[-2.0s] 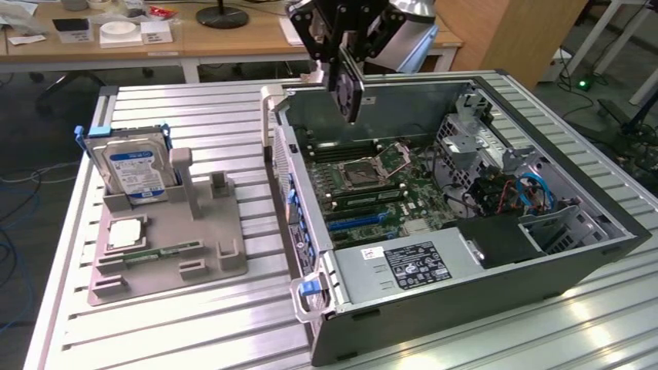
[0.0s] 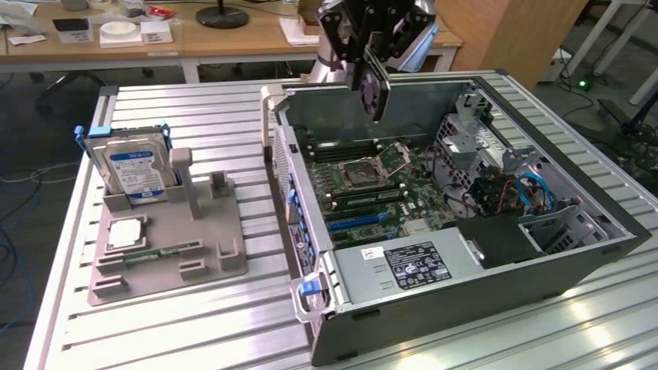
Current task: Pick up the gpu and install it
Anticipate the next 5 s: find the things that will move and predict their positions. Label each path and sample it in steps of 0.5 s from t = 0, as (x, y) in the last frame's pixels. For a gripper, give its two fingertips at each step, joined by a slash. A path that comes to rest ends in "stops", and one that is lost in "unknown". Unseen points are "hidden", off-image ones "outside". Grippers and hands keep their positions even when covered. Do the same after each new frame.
graphics card with black fan: (370, 79) (376, 79) (381, 79) (387, 78) (392, 78) (397, 78) (400, 78) stops
gripper: (366, 85)/(352, 86) (371, 85)/(358, 86) (377, 85)/(364, 86) (382, 85)/(369, 85) (387, 85)/(374, 85) (392, 84)/(379, 85) (397, 84)/(384, 85) stops

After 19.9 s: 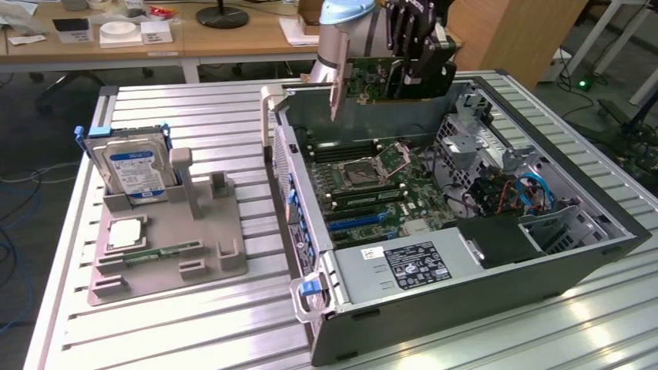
graphics card with black fan: (395, 78) (395, 79) (394, 80) (394, 82) (393, 85) (393, 87) (392, 89) (392, 92) (391, 95) stops
gripper: (397, 89)/(402, 96) (397, 89)/(402, 96) (396, 90)/(402, 98) (396, 92)/(401, 99) (395, 94)/(401, 102) (395, 97)/(400, 104) (394, 99)/(399, 107) (394, 101)/(399, 109) (393, 104)/(398, 112) (392, 107)/(397, 115) (391, 110)/(396, 118)

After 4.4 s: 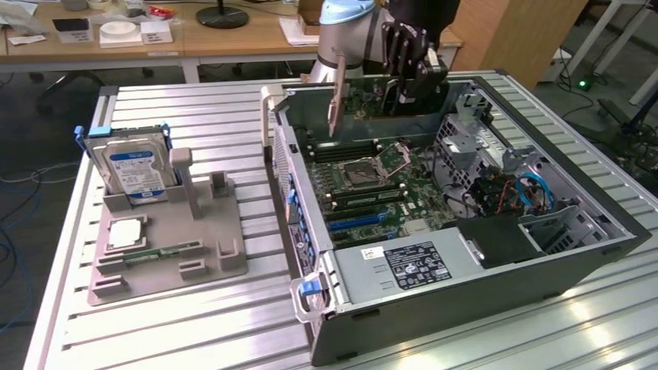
graphics card with black fan: (391, 97) (390, 99) (389, 101) (389, 104) (388, 106) (388, 107) (387, 109) (387, 110) stops
gripper: (393, 106)/(398, 114) (392, 110)/(397, 117) (391, 111)/(396, 119) (391, 113)/(396, 121) (390, 114)/(395, 122) (390, 116)/(395, 123) (390, 117)/(394, 125) (389, 118)/(394, 126) stops

